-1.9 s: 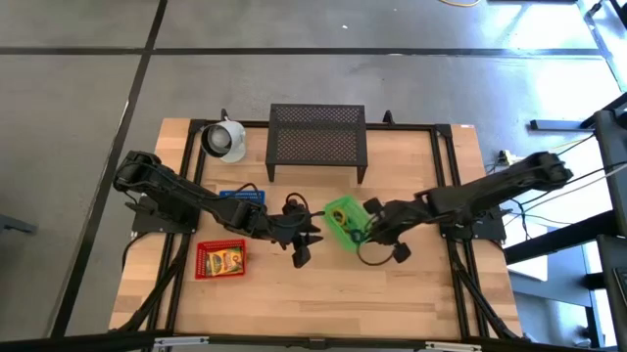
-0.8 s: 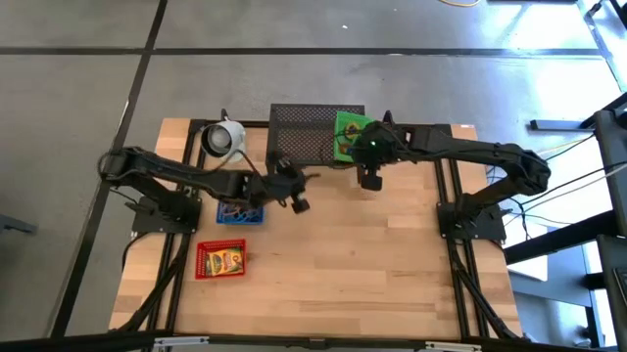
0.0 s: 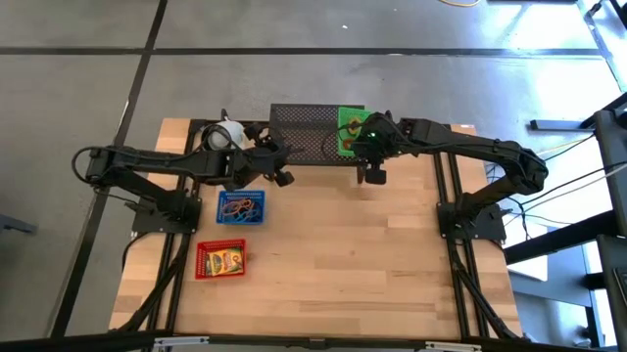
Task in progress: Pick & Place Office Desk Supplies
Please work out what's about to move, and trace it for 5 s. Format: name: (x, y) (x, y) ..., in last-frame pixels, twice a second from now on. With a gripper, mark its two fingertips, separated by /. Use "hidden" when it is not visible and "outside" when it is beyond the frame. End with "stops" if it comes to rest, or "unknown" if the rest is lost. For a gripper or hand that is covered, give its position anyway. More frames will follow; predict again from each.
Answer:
blue plastic basket: (241, 207) (241, 207) (241, 207) (241, 207) (241, 207) (249, 209) (268, 213) (293, 218) (313, 217) (309, 191) (306, 146)
robot's left gripper: (287, 138)/(291, 144) (287, 138)/(291, 144) (287, 138)/(292, 145) (288, 169)/(293, 177) (264, 196)/(272, 200) (261, 205)/(269, 208) (278, 219)/(279, 219) (311, 249)/(311, 249) (317, 243)/(317, 243) (314, 219)/(314, 219) (308, 170)/(308, 170)
robot's right gripper: (360, 156)/(360, 156) (360, 157)/(360, 155) (358, 155)/(359, 147) (368, 138)/(371, 127) (385, 143)/(388, 131) (388, 154)/(389, 142) (388, 155)/(390, 143) (388, 156)/(390, 145) (388, 168)/(389, 158) stops

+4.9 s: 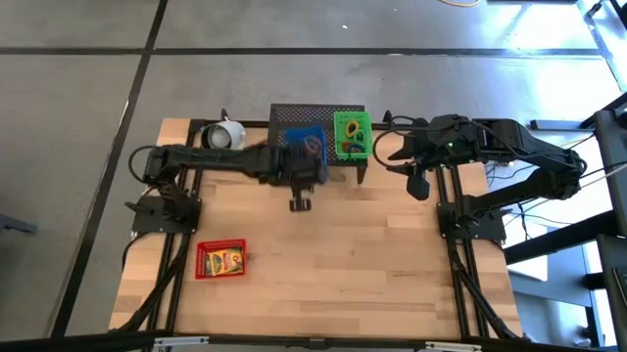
blue plastic basket: (307, 151) (303, 130) (308, 128) (311, 130) (312, 132) (313, 135) (312, 135) (312, 135) (312, 135) (315, 136) (318, 136)
robot's left gripper: (310, 180)/(310, 180) (305, 154)/(305, 154) (306, 154)/(306, 154) (310, 155)/(310, 155) (314, 152)/(314, 154) (320, 154)/(320, 158) (322, 148)/(323, 154) (283, 116)/(287, 120) (281, 129)/(285, 132) (292, 129)/(296, 132) (294, 129)/(298, 132)

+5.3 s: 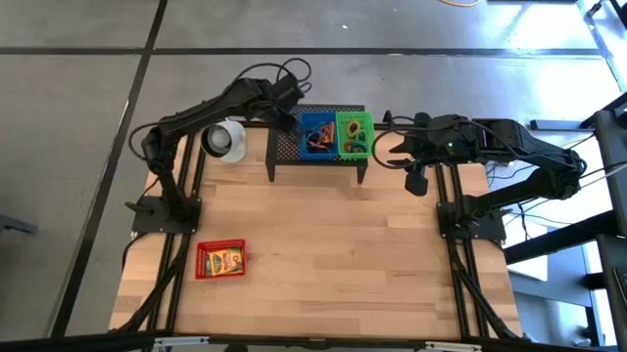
red basket with crayon box: (220, 259) (220, 259) (220, 259) (220, 259) (220, 259) (220, 259) (232, 260) (273, 247) (299, 203) (277, 137) (275, 114)
robot's left gripper: (286, 124)/(290, 128) (273, 188)/(275, 192) (246, 231)/(255, 237) (238, 252)/(249, 256) (240, 255)/(251, 257) (244, 256)/(249, 257) (255, 263)/(256, 263) (283, 265)/(284, 265) (299, 232)/(299, 233) (280, 165)/(280, 165) (275, 132)/(275, 132)
robot's right gripper: (388, 162)/(390, 152) (389, 164)/(391, 154) (389, 164)/(390, 154) (387, 165)/(388, 155) (378, 172)/(378, 162) (377, 171)/(377, 162) (377, 171)/(377, 162) (377, 172)/(378, 162) (379, 172)/(379, 163) (379, 172)/(379, 163) (379, 167)/(380, 158)

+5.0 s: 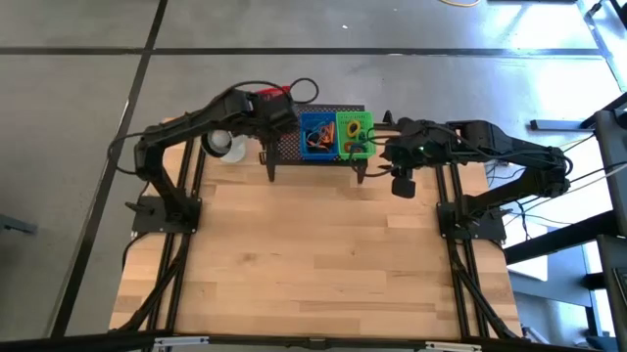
red basket with crayon box: (275, 114) (278, 122) (279, 127) (279, 133) stops
robot's left gripper: (275, 132)/(275, 132) (280, 140)/(280, 141) (282, 147)/(282, 147) (282, 152)/(282, 154) (283, 154)/(283, 156) (283, 152)/(283, 158) (282, 146)/(282, 154) (275, 132)/(277, 139) (265, 131)/(268, 137) (245, 134)/(248, 140) (241, 145)/(243, 150)
robot's right gripper: (379, 167)/(380, 158) (380, 162)/(382, 152) (381, 158)/(383, 149) (381, 158)/(383, 148) (381, 158)/(383, 148) (381, 158)/(383, 148) (381, 157)/(383, 147) (386, 148)/(390, 139) (388, 155)/(391, 146) (404, 156)/(406, 147) (404, 168)/(406, 161)

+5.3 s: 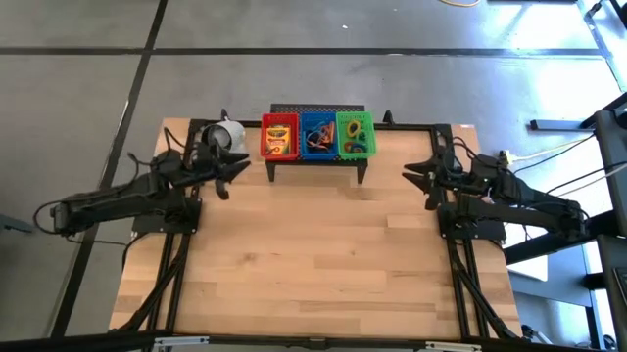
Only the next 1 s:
robot's left gripper: (250, 156)/(251, 161) (254, 165)/(255, 170) (255, 170)/(256, 175)
robot's right gripper: (402, 173)/(404, 166) (396, 180)/(398, 173) (392, 183)/(393, 176)

